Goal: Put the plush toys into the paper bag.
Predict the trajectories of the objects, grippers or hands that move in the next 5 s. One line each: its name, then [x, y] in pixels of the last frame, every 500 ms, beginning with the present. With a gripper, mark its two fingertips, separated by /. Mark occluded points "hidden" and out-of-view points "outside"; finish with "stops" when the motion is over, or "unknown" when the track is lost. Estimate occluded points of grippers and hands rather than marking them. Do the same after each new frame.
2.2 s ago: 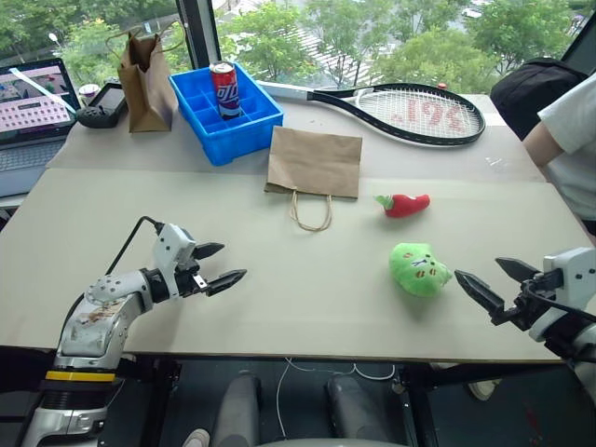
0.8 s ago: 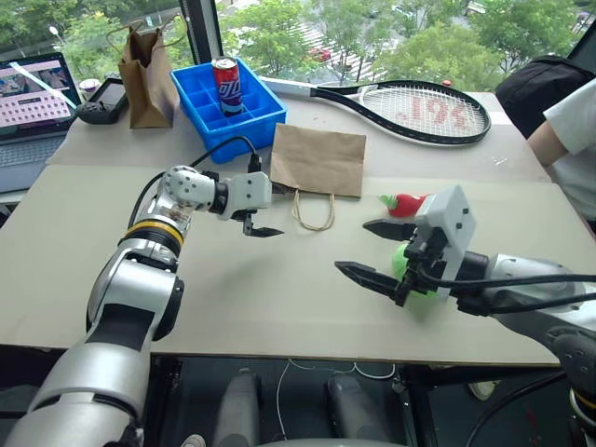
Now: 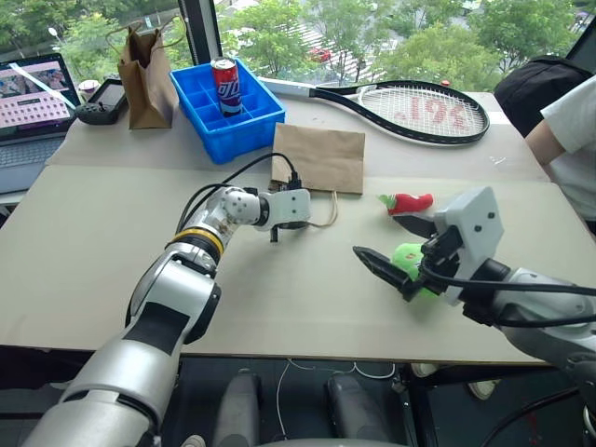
brown paper bag: [316, 163] [310, 177] [304, 207] [308, 216] [307, 221] [306, 225] [303, 229] [300, 218] [301, 209] stops
left gripper: [308, 224]/[305, 197] [296, 226]/[294, 222] [305, 232]/[304, 228] [322, 214]/[320, 211] [333, 207]/[331, 204] [341, 207]/[339, 204] [338, 193]/[336, 189] [329, 126]/[327, 121] [331, 99]/[330, 94] [342, 118]/[340, 114] [353, 137]/[351, 133]
right gripper: [353, 247]/[391, 216] [345, 254]/[381, 224] [331, 287]/[359, 263] [332, 272]/[340, 265] [326, 251]/[330, 248] [322, 242]/[325, 238] [311, 245]/[315, 241] [303, 249]/[307, 245] [333, 235]/[347, 229] [385, 211]/[415, 201] [437, 186]/[483, 173]

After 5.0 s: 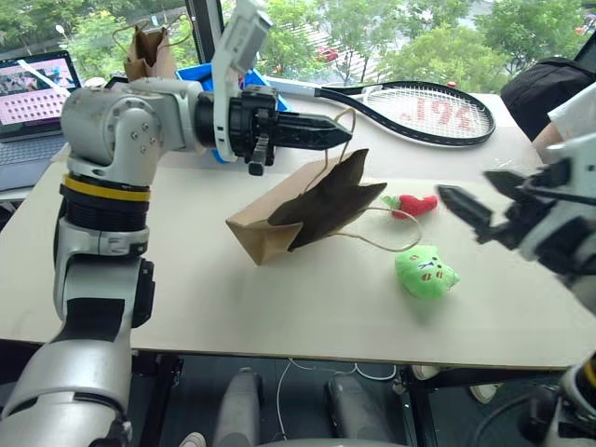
brown paper bag: [304, 207] [315, 202] [323, 204] [291, 180] [324, 183] [349, 202] [356, 214] [343, 201] [320, 196] [307, 211] [304, 215]
green round plush toy: [419, 270] [417, 271] [480, 243] [499, 224] [510, 188] [478, 187] [428, 218] [375, 246] [334, 237] [317, 235] hidden
left gripper: [353, 137]/[351, 133] [346, 107]/[344, 103] [337, 95]/[335, 91] [290, 96]/[288, 92] [355, 96]/[353, 92] [409, 93]/[408, 89] [440, 88]/[438, 84] [435, 82]/[433, 79] [394, 110]/[392, 108] [375, 145]/[373, 143] [374, 149]/[373, 146]
right gripper: [437, 186]/[483, 173] [435, 259]/[460, 251] [485, 247]/[494, 241] [506, 228]/[514, 221] [518, 193]/[527, 186] [487, 192]/[495, 185] [435, 221]/[443, 213] [376, 248]/[384, 241] [333, 240]/[341, 234] [317, 240]/[324, 234] [308, 238]/[325, 222]

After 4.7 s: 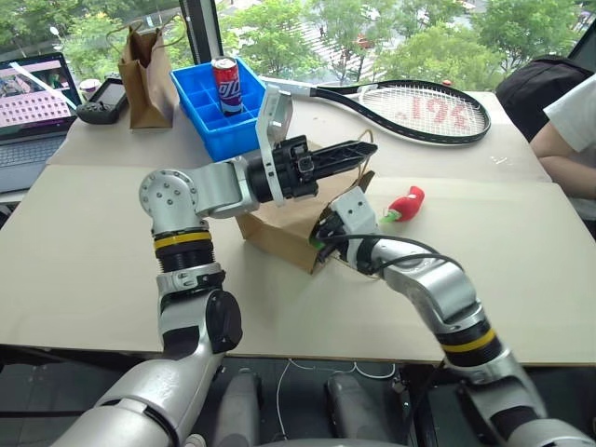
brown paper bag: [305, 211] [303, 218] [301, 215] [300, 210] [296, 207] [294, 209] [291, 210] [285, 207] [283, 203] [286, 200] [310, 208]
green round plush toy: [314, 231] hidden hidden hidden hidden hidden hidden [292, 222] [292, 217] [295, 212] hidden
red chili plush toy: [404, 206] [404, 206] [400, 204] [406, 205] [390, 209] [336, 223] [317, 234] [321, 230] [323, 224] [326, 217] [324, 201]
left gripper: [377, 148]/[375, 145] [372, 149]/[371, 146] [360, 166]/[358, 163] [346, 163]/[344, 160] [335, 146]/[333, 143] [340, 144]/[339, 141] [340, 144]/[338, 141] [323, 142]/[321, 139] [318, 138]/[316, 135] [312, 132]/[310, 130] [284, 104]/[282, 101]
right gripper: [313, 237]/[320, 230] [305, 239]/[328, 217] [367, 206]/[393, 192] [399, 199]/[417, 191] [381, 214]/[393, 206] [326, 227]/[339, 219] [297, 235]/[317, 214] [349, 243]/[374, 224] [341, 271]/[364, 248] [350, 252]/[358, 245] [358, 171]/[361, 167]

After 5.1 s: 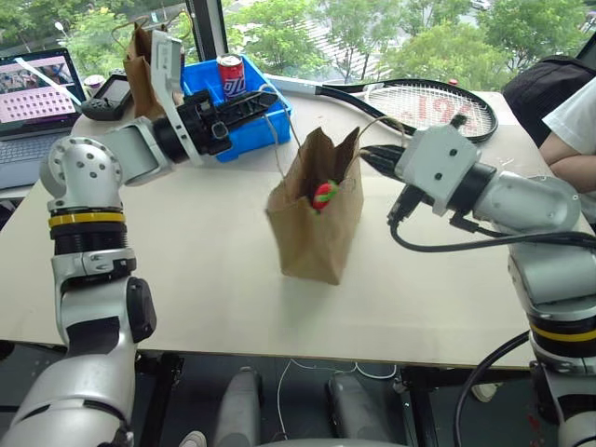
brown paper bag: [316, 210] [318, 219] [321, 220] [321, 220] [321, 220] [322, 218] [323, 215] [328, 223] [337, 237] [324, 239] [318, 243]
red chili plush toy: [323, 197] [322, 204] [325, 206] [325, 206] [325, 206] [325, 206] hidden hidden hidden hidden [325, 228]
left gripper: [277, 97]/[276, 94] [286, 109]/[284, 106] [285, 94]/[266, 92] [288, 156]/[273, 144] [292, 217]/[279, 195] [304, 249]/[289, 225] [315, 247]/[298, 227] [300, 233]/[292, 224] [277, 217]/[275, 212] [255, 216]/[252, 207] [210, 234]/[202, 208]
right gripper: [359, 153]/[361, 148] [356, 184]/[360, 178] [374, 156]/[396, 123] [363, 186]/[378, 165] [353, 215]/[359, 208] [331, 232]/[334, 229] [312, 233]/[315, 231] [355, 249]/[358, 246] [432, 274]/[436, 271] [441, 273]/[444, 270] [440, 267]/[448, 261]

